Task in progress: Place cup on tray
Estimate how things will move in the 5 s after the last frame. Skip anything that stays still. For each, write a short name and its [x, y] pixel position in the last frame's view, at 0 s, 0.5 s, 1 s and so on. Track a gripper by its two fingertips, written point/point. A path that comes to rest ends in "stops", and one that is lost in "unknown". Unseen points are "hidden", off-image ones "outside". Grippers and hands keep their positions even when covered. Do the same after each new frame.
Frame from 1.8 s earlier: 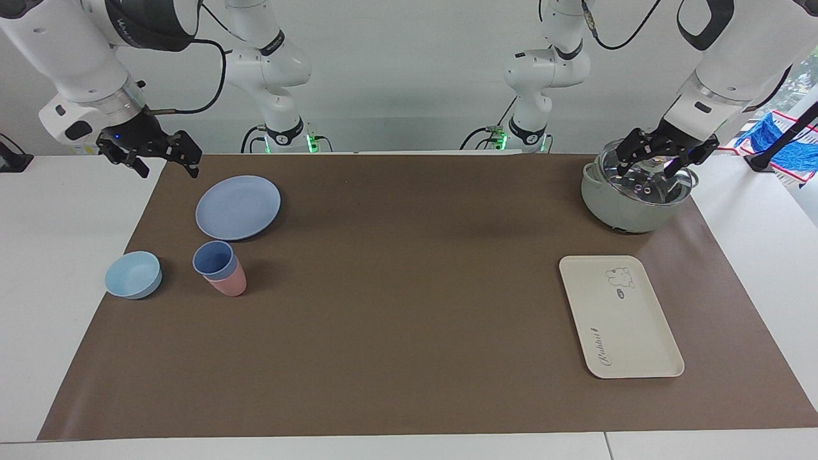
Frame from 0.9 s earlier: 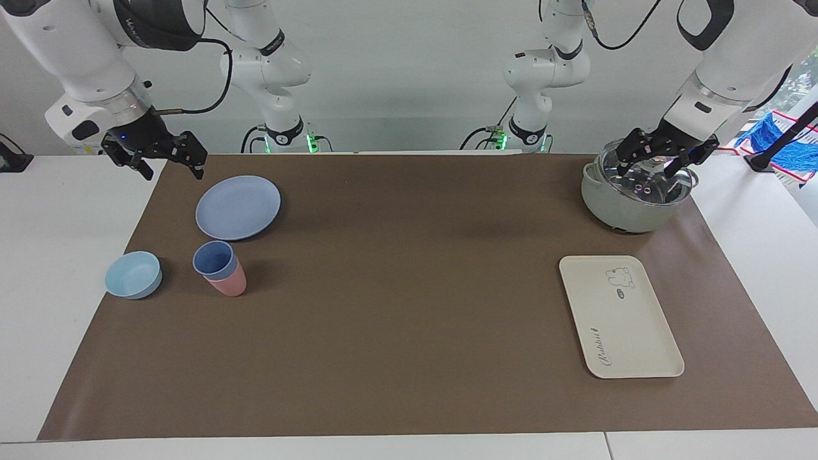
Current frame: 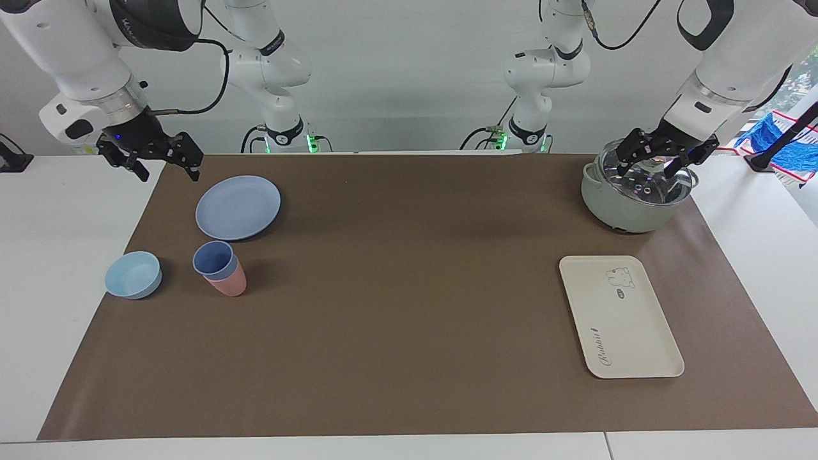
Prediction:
blue cup: [219, 266] [219, 266] [219, 266] [219, 266] [219, 266] [219, 266] [219, 266] [222, 263] [226, 261] [227, 255] [272, 245]
pink cup: [224, 273] [224, 273] [224, 273] [224, 273] [224, 273] [224, 273] [224, 273] [226, 272] [230, 271] [234, 266] [279, 256]
robot's right gripper: [148, 178]/[195, 178] [139, 189]/[186, 189] [132, 228]/[175, 232] [147, 288]/[182, 298] [165, 298]/[188, 316] [191, 289]/[210, 310] [206, 277]/[222, 300] [219, 268]/[233, 291] [232, 264]/[242, 284] [236, 260]/[241, 281] [277, 246]/[283, 270]

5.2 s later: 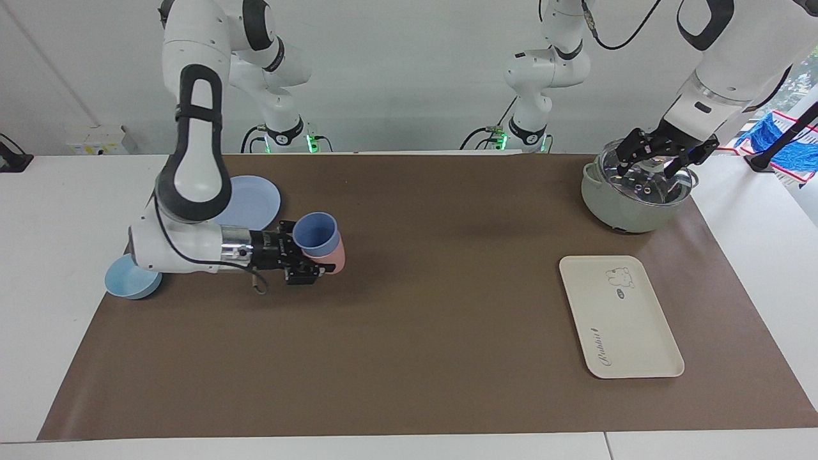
blue cup: [318, 239] [407, 221] [467, 209] [484, 208] [483, 209] [484, 209] [485, 205] [509, 190] [567, 206] [617, 263] [632, 288]
pink cup: [323, 249] [409, 230] [466, 218] [481, 219] [481, 220] [482, 221] [482, 222] [476, 225] [424, 234] [319, 246] [254, 254]
robot's left gripper: [624, 172]/[667, 173] [623, 172]/[667, 173] [619, 180]/[660, 175] [546, 206]/[577, 194] [492, 196]/[524, 186] [488, 200]/[514, 192] [499, 200]/[501, 200] [510, 170]/[512, 169] [605, 193]/[606, 192] [642, 265]/[643, 264] [647, 283]/[648, 282]
robot's right gripper: [326, 240]/[334, 267] [413, 220]/[418, 249] [473, 209]/[476, 237] [482, 210]/[483, 237] [482, 212]/[483, 238] [483, 211]/[484, 238] [483, 212]/[484, 238] [482, 213]/[482, 239] [439, 232]/[439, 260] [324, 243]/[326, 270] [253, 244]/[256, 267]

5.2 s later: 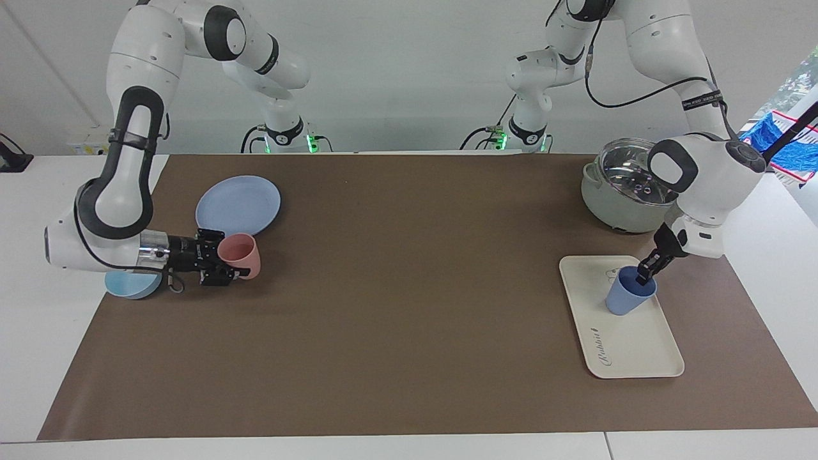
robot's left gripper: [643, 282]/[644, 282] [639, 283]/[640, 282] [634, 286]/[635, 285] [629, 285]/[645, 279] [632, 232]/[671, 230] [627, 177]/[670, 178] [623, 173]/[667, 174] [627, 175]/[669, 174] [628, 173]/[669, 171] stops
robot's right gripper: [245, 248]/[251, 271] [240, 256]/[249, 278] [239, 257]/[250, 278] [225, 261]/[237, 287] [182, 270]/[201, 289] [155, 232]/[184, 244] [134, 189]/[171, 198] [121, 165]/[166, 171] [140, 167]/[186, 171] [153, 173]/[197, 177] [147, 172]/[192, 175]

